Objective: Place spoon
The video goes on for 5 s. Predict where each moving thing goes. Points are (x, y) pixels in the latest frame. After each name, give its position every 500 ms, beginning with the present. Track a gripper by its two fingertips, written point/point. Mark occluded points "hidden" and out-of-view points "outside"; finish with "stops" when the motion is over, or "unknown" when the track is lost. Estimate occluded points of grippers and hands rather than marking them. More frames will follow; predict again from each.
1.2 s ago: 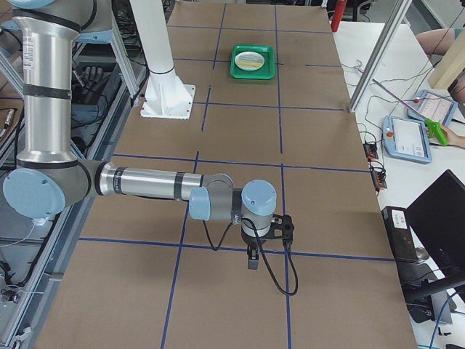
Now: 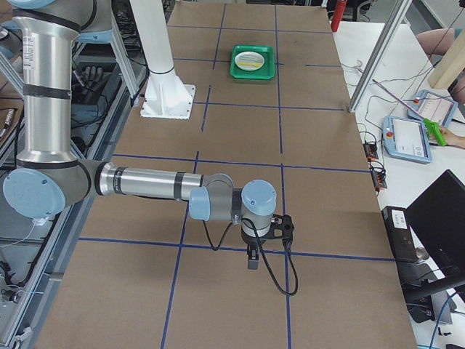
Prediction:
right gripper: outside outside (272, 35)/(272, 33) (264, 49)/(264, 47) (256, 63)/(256, 61) (253, 66)/(253, 63) (251, 67)/(251, 64) (251, 65)/(251, 63) (251, 64)/(251, 63) (251, 68)/(251, 67) (252, 73)/(252, 71)

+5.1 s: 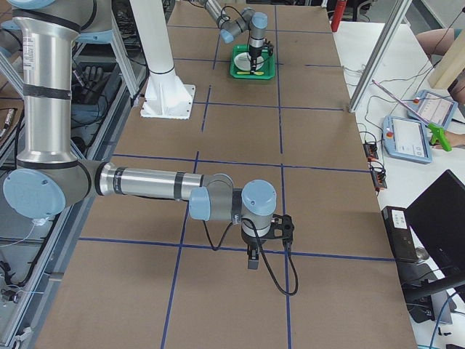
right gripper: (252, 73)/(252, 72) (261, 64)/(261, 62) (269, 55)/(269, 52) outside outside outside outside outside outside outside outside

